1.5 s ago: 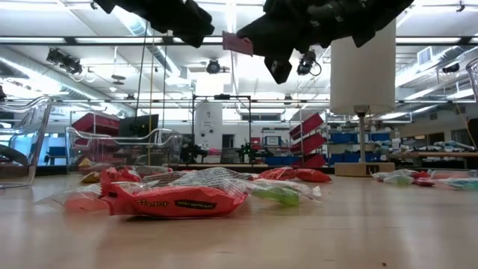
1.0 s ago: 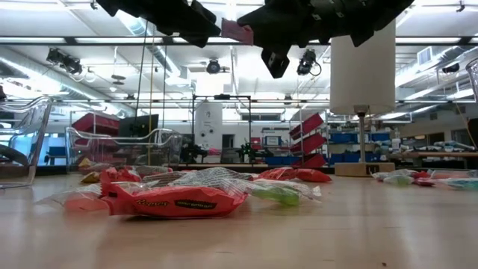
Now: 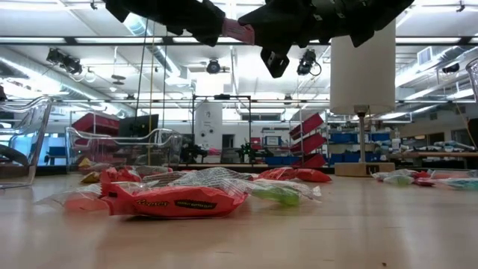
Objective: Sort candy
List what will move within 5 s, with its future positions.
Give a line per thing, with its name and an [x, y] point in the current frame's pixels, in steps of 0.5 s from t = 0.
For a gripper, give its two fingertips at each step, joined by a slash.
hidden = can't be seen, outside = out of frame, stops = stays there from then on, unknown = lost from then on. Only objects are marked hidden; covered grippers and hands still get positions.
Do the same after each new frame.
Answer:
pink wrapped candy: [238, 31] [238, 32] [237, 32] [236, 33] [210, 56] [184, 78] [160, 99] [141, 114] [128, 122] [116, 129] [108, 134]
robot's left gripper: [232, 27]/[223, 21] [231, 28]/[222, 22] [227, 25]/[226, 25] [225, 27]/[225, 27] [206, 28]/[206, 28] [174, 67]/[174, 67] [160, 91]/[160, 91] [129, 104]/[129, 104] [112, 109]/[112, 109] [111, 118]/[111, 118] [110, 121]/[110, 121]
robot's right gripper: [239, 22]/[237, 30] [239, 22]/[237, 30] [239, 22]/[237, 30] [241, 24]/[238, 37] [246, 35]/[243, 49] [248, 51]/[246, 63] [248, 51]/[246, 63] [248, 51]/[246, 63] [246, 54]/[244, 65] stops

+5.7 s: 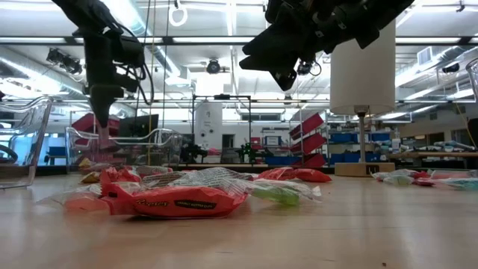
pink wrapped candy: [103, 137] [105, 140] [105, 145] [102, 154] [99, 162] [97, 167] stops
robot's left gripper: [104, 126]/[104, 126] [107, 131]/[107, 131] [107, 131]/[108, 131] [107, 130]/[108, 131] [110, 130]/[110, 130] [115, 125]/[116, 125] [145, 102]/[145, 102] [161, 80]/[161, 79] [161, 79]/[161, 78] [157, 82]/[157, 82] [156, 82]/[156, 82]
robot's right gripper: [244, 51]/[242, 62] [244, 50]/[242, 62] [244, 50]/[242, 62] [244, 50]/[242, 62] [244, 50]/[242, 62] [251, 48]/[249, 60] [277, 53]/[276, 64] [322, 101]/[323, 108] [399, 136]/[401, 136] [405, 126]/[406, 126] [400, 116]/[403, 119]

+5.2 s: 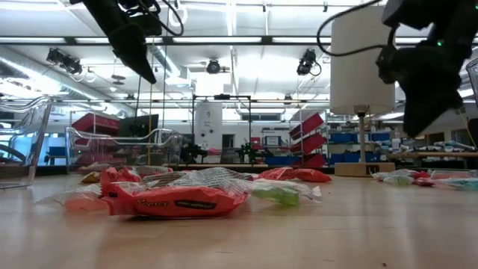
robot's left gripper: [155, 83]/[155, 83] [154, 83]/[154, 83] [150, 92]/[150, 92] stops
robot's right gripper: [410, 135]/[414, 138] [417, 149]/[424, 153] [418, 162]/[428, 165] [422, 173]/[434, 175] [420, 178]/[433, 179] [417, 177]/[430, 179] [412, 176]/[427, 178] [415, 180]/[430, 182] [419, 181]/[430, 182] [424, 189]/[438, 189] [427, 188]/[437, 188]

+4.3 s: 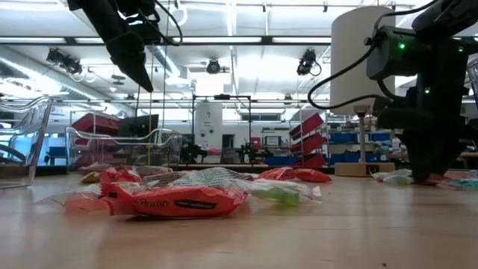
pink-red wrapped candy: [429, 181] [431, 179] [425, 171] [409, 154] [393, 136] [369, 111] [337, 73] [305, 42] [283, 49] [269, 61] [265, 65]
robot's left gripper: [152, 91]/[152, 91] [152, 91]/[152, 91] [152, 91]/[152, 91] [157, 88]/[157, 88] [161, 84]/[161, 84] [162, 82]/[161, 81] [180, 59]/[179, 58] [216, 38]/[216, 37] [237, 52]/[236, 51] [244, 67]/[243, 65] [240, 71]/[233, 64]
robot's right gripper: [424, 187]/[436, 187] [425, 188]/[437, 188] [429, 188]/[437, 188] [422, 172]/[427, 173] [385, 137]/[387, 139] [369, 124]/[370, 125] [319, 57]/[319, 57] [295, 37]/[295, 37] [274, 48]/[274, 49] [256, 55]/[256, 55] [251, 67]/[251, 68]

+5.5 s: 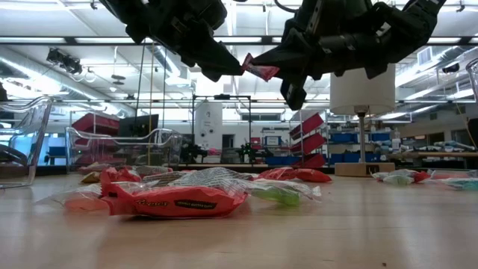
pink-red wrapped candy: [261, 69] [260, 68] [259, 68] [258, 68] [259, 69] [249, 61] [206, 58] [161, 89] [131, 108] [122, 126] [116, 141]
robot's left gripper: [243, 71]/[237, 65] [245, 67]/[240, 61] [247, 65]/[242, 59] [246, 64]/[242, 60] [244, 63]/[244, 62] [241, 60]/[241, 60] [194, 48]/[194, 48] [154, 80]/[154, 80] [128, 98]/[128, 98] [118, 118]/[118, 118] [117, 128]/[117, 128]
robot's right gripper: [251, 63]/[251, 64] [250, 62]/[250, 63] [250, 62]/[250, 63] [250, 63]/[250, 64] [250, 61]/[249, 66] [251, 54]/[249, 70] [252, 61]/[251, 76] [252, 66]/[251, 80] stops

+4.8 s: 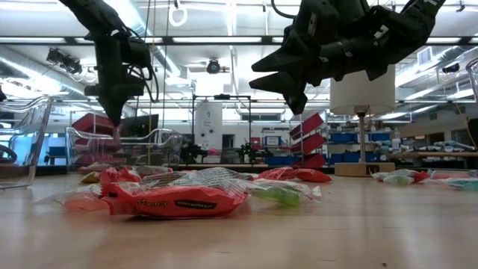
pink-red wrapped candy: [116, 137] [115, 146] [116, 152] [115, 156] [115, 160] [115, 162] stops
robot's left gripper: [116, 125]/[116, 125] [116, 136]/[116, 136] [115, 143]/[115, 143] [117, 143]/[117, 143] [117, 143]/[117, 143] [116, 142]/[119, 143] [128, 123]/[131, 124] [153, 85]/[155, 84] [153, 78]/[153, 76] [134, 102]/[135, 100] [133, 129]/[135, 129]
robot's right gripper: [252, 69]/[251, 82] [252, 69]/[251, 82] [252, 69]/[251, 83] [252, 69]/[251, 83] [252, 69]/[251, 83] [252, 69]/[251, 83] [250, 63]/[249, 76] [244, 41]/[242, 55] [228, 21]/[226, 35] [232, 49]/[232, 60] [235, 56]/[235, 66]

